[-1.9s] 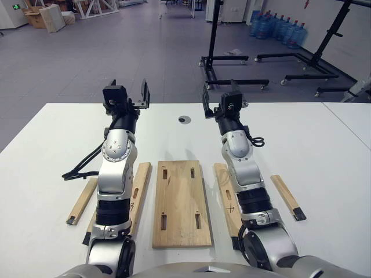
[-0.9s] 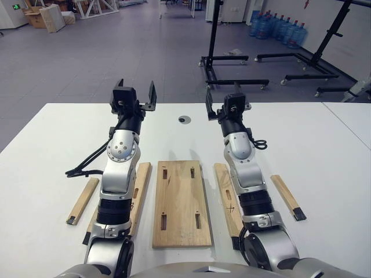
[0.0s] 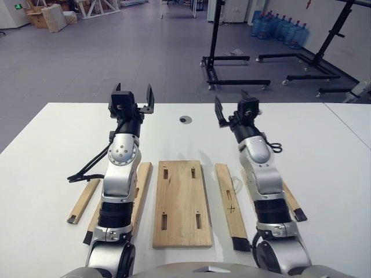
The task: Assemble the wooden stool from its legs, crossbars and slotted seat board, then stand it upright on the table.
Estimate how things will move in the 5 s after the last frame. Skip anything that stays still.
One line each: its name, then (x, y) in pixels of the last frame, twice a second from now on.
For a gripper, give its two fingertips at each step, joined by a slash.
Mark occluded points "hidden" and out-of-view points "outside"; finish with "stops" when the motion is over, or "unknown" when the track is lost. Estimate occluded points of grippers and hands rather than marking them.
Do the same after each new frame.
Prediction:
short wooden crossbar: (288, 197) (288, 197) (284, 198) (265, 183) (221, 144) (180, 115) (174, 120) (173, 120) (173, 120) (126, 126) (101, 165)
left gripper: (120, 83)/(149, 83) (112, 97)/(142, 96) (111, 101)/(141, 99) (123, 105)/(149, 102) (154, 109)/(172, 104) (181, 115)/(192, 110) (177, 115)/(187, 110) (173, 114)/(180, 111) (172, 114)/(178, 111) (125, 117)/(131, 115) (101, 156)/(107, 154)
right gripper: (216, 96)/(242, 90) (271, 166)/(294, 163) (274, 186)/(290, 184) (259, 185)/(269, 181) (217, 149)/(226, 144) (180, 125)/(188, 116) (174, 131)/(183, 122) (173, 128)/(181, 120) (175, 131)/(184, 120) (202, 121)/(217, 112) (211, 123)/(229, 116)

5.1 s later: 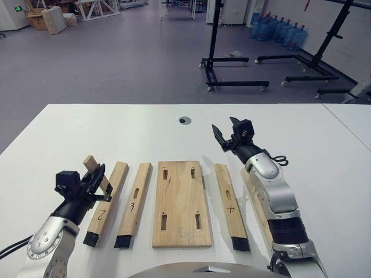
short wooden crossbar: (98, 175) (98, 176) (100, 176) (103, 176) (105, 175) (107, 173) (109, 173) (111, 172) stops
wooden leg marked 2: (106, 204) (106, 204) (107, 203) (110, 202) (111, 200) (111, 197) stops
left gripper: (98, 165)/(104, 164) (97, 166)/(103, 165) (99, 166)/(104, 165) (102, 167)/(108, 165) (105, 167)/(111, 165) (102, 157)/(110, 156) (101, 124)/(113, 125) (105, 92)/(118, 95) (98, 92)/(112, 94) (95, 155)/(110, 159) (95, 196)/(117, 201)
right gripper: (212, 124)/(230, 117) (211, 128)/(229, 120) (214, 126)/(231, 117) (216, 126)/(232, 116) (217, 126)/(233, 116) (217, 125)/(234, 116) (215, 123)/(232, 114) (213, 119)/(230, 111) (216, 118)/(233, 109) (219, 126)/(236, 119) (218, 131)/(235, 123)

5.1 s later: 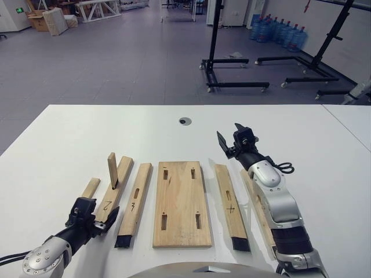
short wooden crossbar: (112, 171) (114, 167) (112, 115) (136, 116) (153, 132) (151, 134) (146, 133) (153, 147) (168, 170) (171, 175) (171, 175)
wooden leg marked 2: (111, 196) (114, 192) (131, 138) (168, 137) (185, 149) (182, 152) (176, 152) (175, 164) (177, 184) (179, 189) (179, 189)
left gripper: (96, 201)/(119, 206) (104, 199)/(121, 203) (121, 149)/(135, 152) (151, 151)/(163, 159) (165, 158)/(174, 171) (160, 160)/(169, 173) (154, 157)/(162, 172) (155, 166)/(162, 181) (159, 181)/(165, 196) (161, 185)/(167, 200) (161, 185)/(167, 200)
right gripper: (217, 131)/(235, 123) (218, 129)/(236, 121) (222, 114)/(241, 106) (202, 117)/(206, 112) (192, 122)/(187, 116) (198, 127)/(193, 121) (200, 149)/(198, 139) (182, 143)/(190, 126) (150, 119)/(172, 93) (117, 134)/(141, 101) (108, 156)/(129, 121)

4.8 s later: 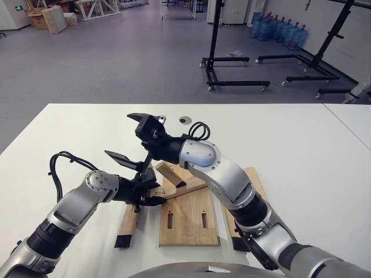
short wooden crossbar: (171, 175) (172, 175) (177, 174) (181, 172) (182, 172) (182, 172) (182, 173) (181, 162) (180, 135) (178, 108) (178, 105)
wooden leg marked 2: (179, 189) (179, 189) (179, 189) (178, 189) (178, 190) (179, 190) (179, 191) (184, 182) (195, 158) (205, 134) (209, 132)
left gripper: (161, 185)/(167, 200) (162, 185)/(168, 200) (161, 186)/(167, 201) (161, 186)/(166, 201) (161, 186)/(167, 201) (161, 187)/(168, 202) (161, 187)/(168, 202) (164, 181)/(171, 195) (171, 163)/(179, 177) (179, 145)/(187, 159) (181, 144)/(189, 159)
right gripper: (104, 151)/(127, 115) (113, 164)/(132, 130) (126, 156)/(145, 126) (138, 149)/(158, 122) (144, 145)/(164, 121) (148, 144)/(167, 122) (146, 145)/(166, 124) (155, 143)/(172, 125) (178, 137)/(192, 124) (201, 130)/(212, 123) (212, 115)/(209, 107)

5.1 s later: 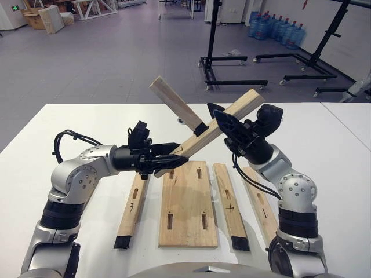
short wooden crossbar: (179, 106) (185, 107) (188, 105) (187, 127) (186, 149) (188, 153) (187, 148) stops
wooden leg marked 2: (209, 133) (216, 133) (227, 109) (222, 129) (218, 148) (220, 151) (215, 147) stops
wooden leg marked 1: (263, 211) (263, 211) (263, 211) (263, 211) (263, 211) (263, 211) (263, 211) (263, 211) (262, 211) (262, 211) (236, 152)
left gripper: (181, 144)/(189, 159) (186, 144)/(193, 159) (144, 136)/(158, 147) (142, 133)/(156, 143) (140, 130)/(154, 139) (141, 127)/(156, 137) (134, 132)/(150, 139) (110, 132)/(131, 138) (104, 136)/(126, 140) (98, 140)/(121, 142) (116, 130)/(133, 139)
right gripper: (214, 111)/(208, 104) (219, 108)/(215, 101) (212, 101)/(213, 87) (207, 126)/(207, 110) (202, 150)/(201, 133) (206, 152)/(205, 138) (210, 142)/(212, 125) (264, 103)/(274, 100) (256, 148)/(270, 144) (249, 193)/(266, 188) (229, 159)/(245, 146)

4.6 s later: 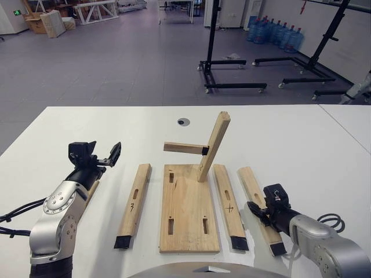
wooden leg marked 1: (261, 211) (229, 137) (197, 63) (176, 89) (159, 112) (156, 119) (156, 125) (155, 127) (146, 131) (137, 135) (131, 136)
left gripper: (96, 141)/(120, 142) (121, 127)/(137, 138) (145, 114)/(153, 134) (157, 106)/(165, 128) (167, 101)/(175, 123) (172, 107)/(178, 124) (175, 112)/(180, 125) (170, 115)/(174, 128) (160, 120)/(165, 134) (154, 126)/(159, 142) (147, 129)/(152, 144)
right gripper: (247, 202)/(265, 197) (224, 149)/(241, 134) (201, 95)/(216, 71) (183, 119)/(193, 95) (168, 139)/(173, 116) (164, 144)/(171, 121) (163, 144)/(169, 123) (172, 141)/(177, 116) (188, 129)/(197, 97) (201, 99)/(215, 67) (206, 82)/(224, 52)

